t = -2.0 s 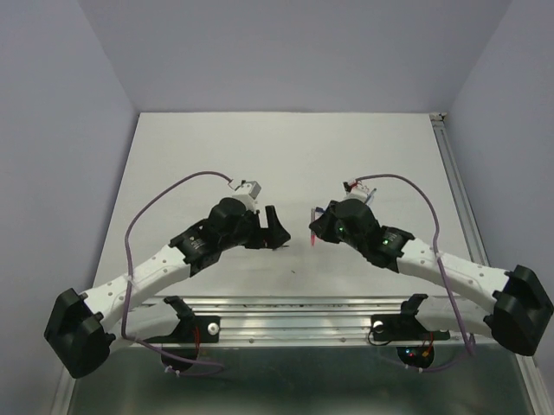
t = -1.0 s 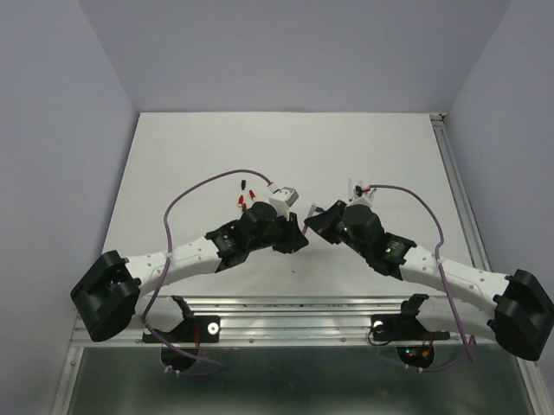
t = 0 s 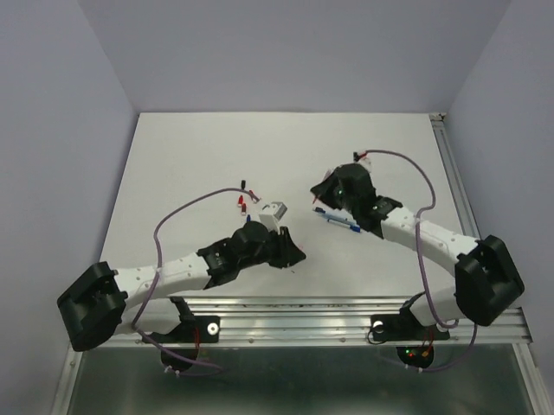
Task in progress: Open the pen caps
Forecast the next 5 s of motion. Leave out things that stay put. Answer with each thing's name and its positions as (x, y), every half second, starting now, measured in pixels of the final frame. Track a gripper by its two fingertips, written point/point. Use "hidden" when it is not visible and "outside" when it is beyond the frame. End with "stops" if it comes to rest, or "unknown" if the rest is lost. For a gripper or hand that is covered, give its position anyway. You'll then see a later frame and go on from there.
pink highlighter pen: (322, 187) (371, 177) (387, 207) (383, 209) hidden hidden hidden hidden (371, 205) stops
pink pen cap: (301, 250) (298, 271) hidden hidden hidden hidden hidden hidden hidden hidden hidden
thin white and blue pen: (345, 225) (345, 225) (345, 225) (345, 225) (345, 225) (345, 225) (345, 225) (338, 230) (325, 234) (309, 236) (297, 229)
short blue pen cap: (357, 229) (357, 229) (357, 229) (357, 229) hidden hidden hidden (349, 240) (333, 248) hidden hidden
robot's left gripper: (302, 256)/(305, 256) (288, 245)/(291, 245) (270, 219)/(273, 218) (255, 224)/(265, 223) (251, 217)/(277, 213) (245, 225)/(272, 221) (244, 226)/(271, 222) (244, 229)/(271, 224) (244, 229)/(271, 224) (268, 234)/(292, 237) (280, 236)/(301, 241)
robot's right gripper: (316, 187)/(317, 188) (362, 177)/(364, 179) (385, 210)/(387, 212) (378, 210)/(381, 212) (371, 199)/(385, 210) (330, 219)/(355, 217) (328, 227)/(354, 224) (323, 236)/(347, 231) (324, 235)/(326, 235) (295, 223)/(296, 223) (280, 223)/(281, 223)

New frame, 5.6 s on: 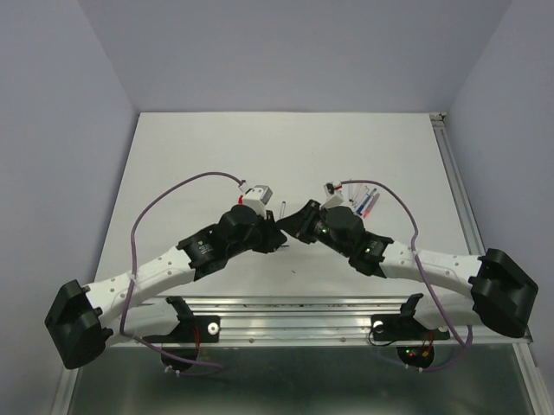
pink pen cap: hidden hidden hidden hidden hidden hidden (284, 190) (290, 172) hidden hidden (288, 110)
thin white and blue pen: (281, 220) (284, 209) (316, 178) (334, 217) (346, 223) (358, 229) stops
robot's left gripper: (283, 236)/(285, 237) (278, 235)/(281, 236) (284, 254)/(287, 254) (266, 235)/(269, 234) (262, 225)/(265, 225) (258, 227)/(270, 225) (256, 217)/(283, 213) (243, 230)/(270, 225) (241, 233)/(268, 227) stops
robot's right gripper: (274, 223)/(277, 224) (268, 216)/(269, 217) (310, 166)/(311, 166) (337, 223)/(338, 223) (354, 235)/(356, 236) (358, 233)/(362, 235) (331, 218)/(358, 222) (313, 214)/(337, 205) (279, 146)/(303, 139) (276, 141)/(299, 136) (294, 142)/(321, 138)

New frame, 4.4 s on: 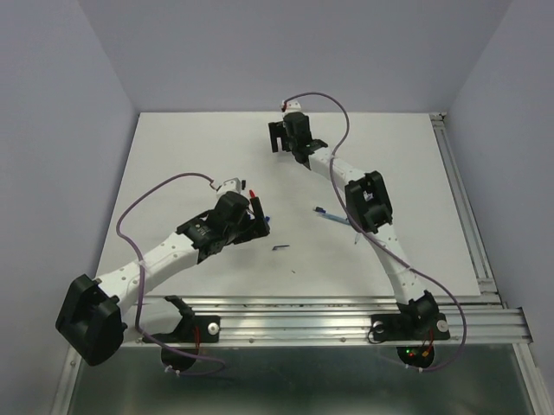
light blue highlighter pen: (336, 219) (336, 219) (336, 219) (336, 219) hidden (336, 216) (336, 215) (328, 220) (308, 236) (288, 246) (288, 247)
translucent light blue pen cap: (323, 215) (323, 215) (323, 215) (323, 215) hidden hidden hidden hidden (303, 225) hidden hidden
robot's left gripper: (241, 234)/(268, 227) (239, 231)/(265, 225) (239, 231)/(265, 224) (239, 231)/(266, 224) (240, 231)/(266, 224) (240, 231)/(267, 225) (240, 231)/(267, 225) (240, 231)/(267, 225) (253, 230)/(276, 224) (277, 229)/(290, 225) (286, 228)/(289, 227)
robot's right gripper: (275, 141)/(297, 136) (286, 136)/(312, 132) (311, 189)/(337, 183) (314, 215)/(338, 208) (314, 228)/(337, 221) (313, 223)/(337, 215) (316, 218)/(340, 211) (323, 219)/(327, 218) (299, 233)/(300, 233) (281, 241)/(282, 240) (282, 240)/(283, 240)

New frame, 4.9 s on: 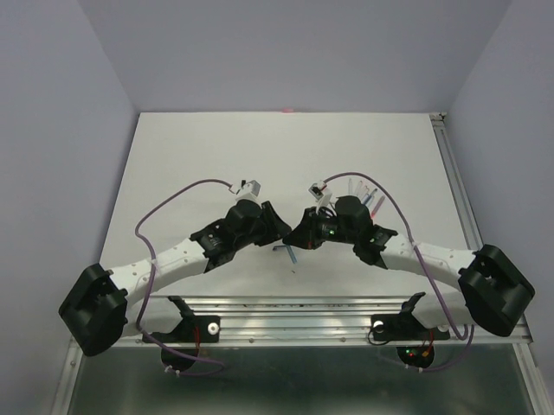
light blue highlighter pen: (288, 246) (287, 249) (279, 246) (290, 275) (317, 246) (332, 230) (337, 229) (341, 229) stops
translucent light blue pen cap: hidden hidden (275, 234) hidden hidden hidden hidden (268, 256) (274, 257) stops
robot's left gripper: (281, 231)/(290, 228) (286, 230)/(289, 229) (276, 225)/(279, 224) (244, 173)/(247, 171) (240, 238)/(243, 237) (241, 250)/(244, 248) (244, 251)/(254, 247) (239, 245)/(264, 236) (235, 241)/(260, 232) stops
robot's right gripper: (282, 240)/(283, 240) (279, 245)/(283, 244) (273, 249)/(273, 248) (281, 291)/(281, 290) (320, 234)/(321, 234) (331, 225)/(332, 224) (334, 223)/(343, 222) (313, 215)/(340, 205) (314, 204)/(333, 188) (320, 209)/(333, 196) (320, 200)/(322, 198)

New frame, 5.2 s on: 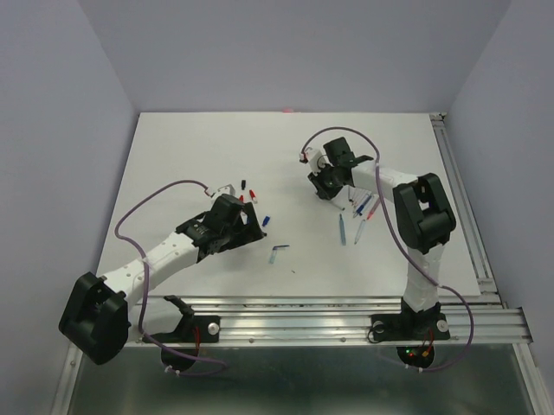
light blue highlighter pen: (342, 229) hidden hidden hidden hidden hidden (342, 229) hidden hidden hidden (354, 228)
white marker pen: (330, 201) (314, 212) (287, 239) (281, 241) (279, 241) (280, 253) (289, 303) (320, 250) (329, 239) (332, 235) (333, 235)
dark blue marker cap: (319, 194) (304, 202) (280, 228) hidden hidden (264, 214) (239, 165) (240, 214) (243, 238) (246, 252) (248, 252)
robot's left gripper: (236, 242)/(262, 234) (250, 226)/(273, 217) (263, 225)/(282, 216) (269, 221)/(278, 217) (275, 219)/(275, 218) (271, 215)/(273, 214) (234, 154)/(236, 152) (238, 207)/(240, 206) (241, 235)/(243, 234) (240, 245)/(246, 242) (232, 233)/(257, 223)
robot's right gripper: (319, 197)/(321, 194) (300, 206)/(302, 204) (275, 230)/(277, 228) (270, 226)/(273, 225) (265, 230)/(276, 225) (267, 238)/(268, 238) (273, 301)/(274, 300) (317, 241)/(318, 241) (333, 231)/(336, 231) (323, 221)/(346, 223) (325, 206)/(353, 211)

